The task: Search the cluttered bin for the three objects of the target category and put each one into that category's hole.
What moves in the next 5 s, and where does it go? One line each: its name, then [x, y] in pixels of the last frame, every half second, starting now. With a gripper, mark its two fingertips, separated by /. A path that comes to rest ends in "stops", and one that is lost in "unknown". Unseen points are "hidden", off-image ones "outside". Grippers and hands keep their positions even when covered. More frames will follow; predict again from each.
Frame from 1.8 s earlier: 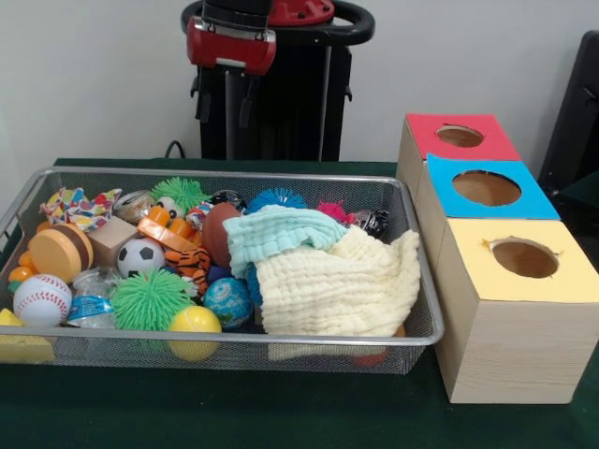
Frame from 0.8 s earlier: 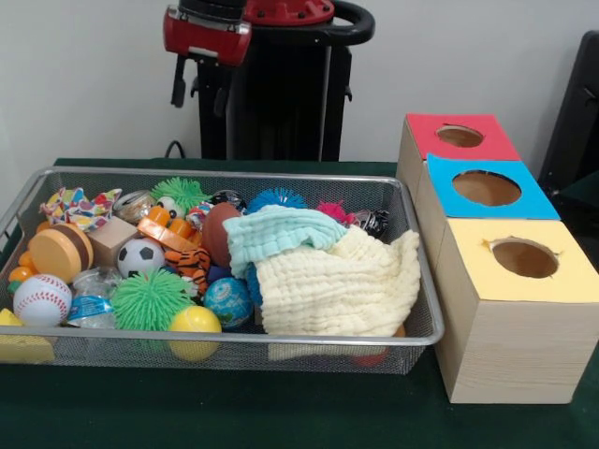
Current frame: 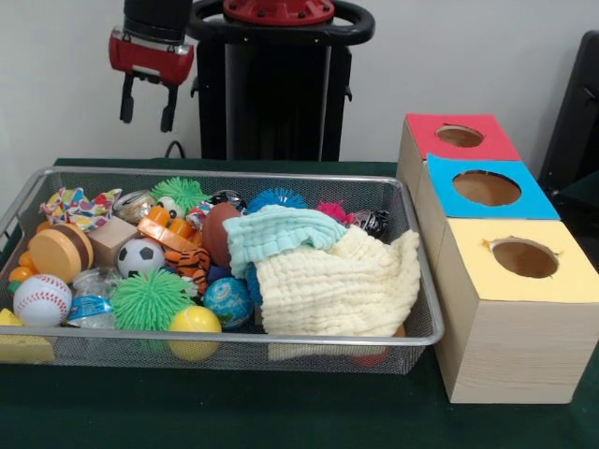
gripper: [159, 126]/[129, 120] [161, 142]/[131, 137] [173, 161]/[144, 158] [171, 168]/[142, 166] [171, 168]/[143, 166] [170, 166]/[142, 166] [170, 165]/[141, 166] [152, 173]/[121, 173] [162, 178]/[132, 180] [170, 189]/[139, 191] [164, 198]/[132, 199]

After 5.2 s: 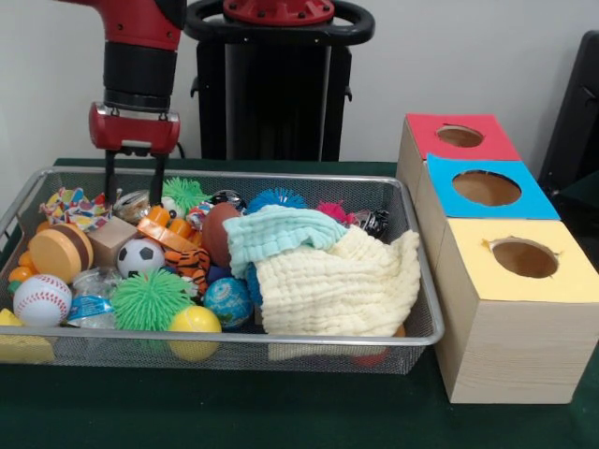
crumpled polka-dot paper: [80, 209] [79, 209] [76, 210] [74, 210] [75, 210] [74, 210] [74, 209] [74, 208] [99, 198] [144, 195] [187, 181]
gripper: [146, 203]/[113, 202] [115, 206]/[81, 203] [92, 206]/[59, 202] [97, 209]/[65, 206] [96, 209]/[64, 206] [88, 210]/[88, 210] [87, 209]/[87, 209] [91, 210]/[91, 210] [129, 206]/[129, 206] [183, 197]/[183, 197] [218, 182]/[218, 182]

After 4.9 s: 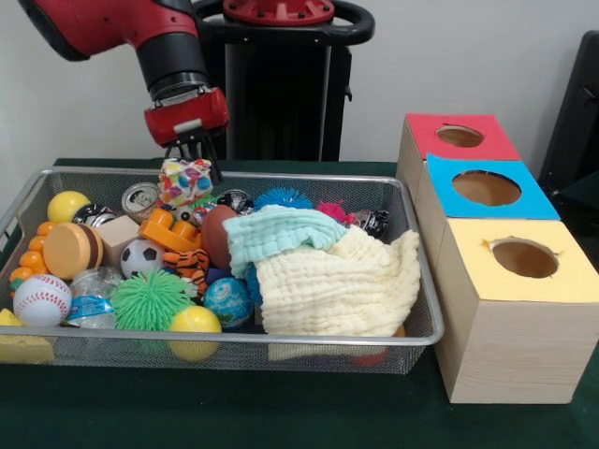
crumpled polka-dot paper: [184, 182] [203, 174] [206, 166] [229, 152] [292, 141] [350, 135] [369, 124] [361, 123] [367, 127] [382, 142] [391, 168]
gripper: [212, 184]/[212, 184] [233, 171]/[233, 171] [231, 164]/[231, 164] [248, 150]/[248, 150] [321, 140]/[321, 140] [376, 131]/[376, 131] [392, 113]/[392, 113] [385, 115]/[385, 115] [386, 122]/[386, 122] [404, 134]/[404, 134] [417, 164]/[417, 164]

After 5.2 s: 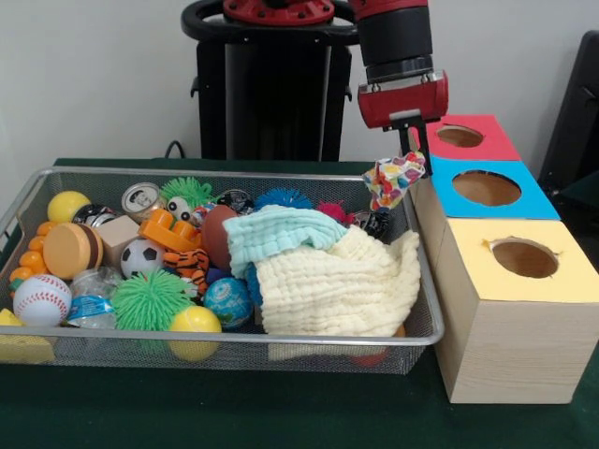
crumpled polka-dot paper: [393, 179] [377, 185] [348, 182] [343, 181] [324, 158] [337, 141] [384, 142] [403, 147] [435, 161] [450, 173] [449, 183]
gripper: [416, 173]/[416, 173] [404, 182]/[404, 182] [366, 179]/[366, 179] [373, 180]/[373, 180] [355, 149]/[355, 149] [363, 133]/[363, 133] [424, 131]/[424, 131] [432, 137]/[432, 137] [472, 151]/[472, 151] [476, 161]/[476, 161] [476, 174]/[476, 174]

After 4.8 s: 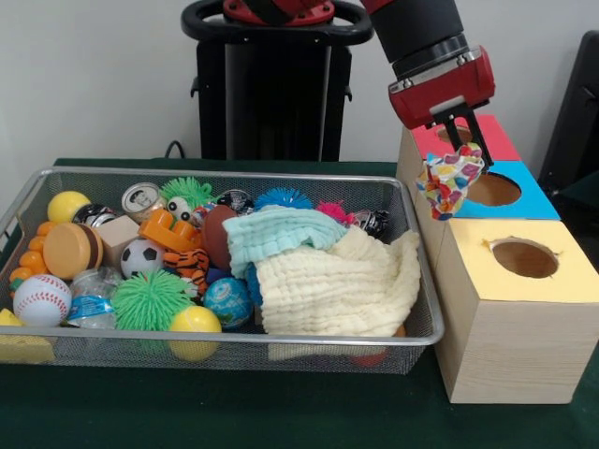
crumpled polka-dot paper: [450, 180] [447, 189] [448, 191] [446, 195] [442, 202] [438, 216] [436, 227] [419, 226] [375, 215] [339, 195] [344, 180]
gripper: [476, 170]/[476, 170] [475, 179]/[475, 179] [475, 181]/[475, 181] [473, 185]/[473, 185] [469, 192]/[469, 192] [465, 208]/[465, 208] [464, 221]/[464, 221] [452, 220]/[452, 220] [407, 213]/[407, 213] [373, 192]/[373, 192] [383, 175]/[383, 175]

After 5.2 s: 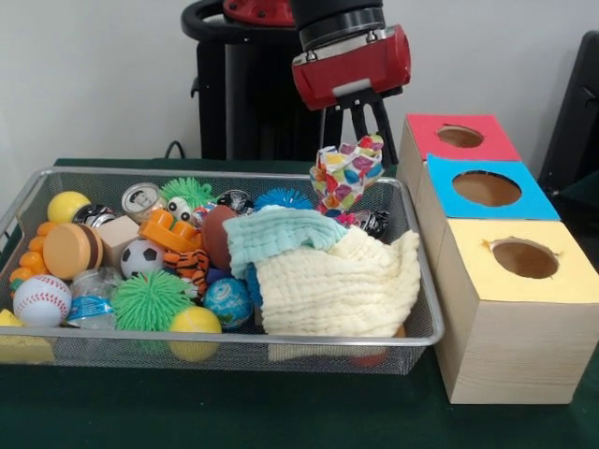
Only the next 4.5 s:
crumpled polka-dot paper: [346, 174] [348, 169] [400, 175] [399, 173] [363, 167] [366, 160] [378, 149] [385, 142] [448, 151] [489, 181]
gripper: [378, 167]/[378, 167] [377, 161]/[377, 161] [429, 165]/[429, 165] [430, 166]/[430, 166] [398, 159]/[398, 159] [398, 152]/[398, 152] [407, 134]/[407, 134] [416, 130]/[416, 130] [478, 138]/[478, 138] [522, 172]/[522, 172]

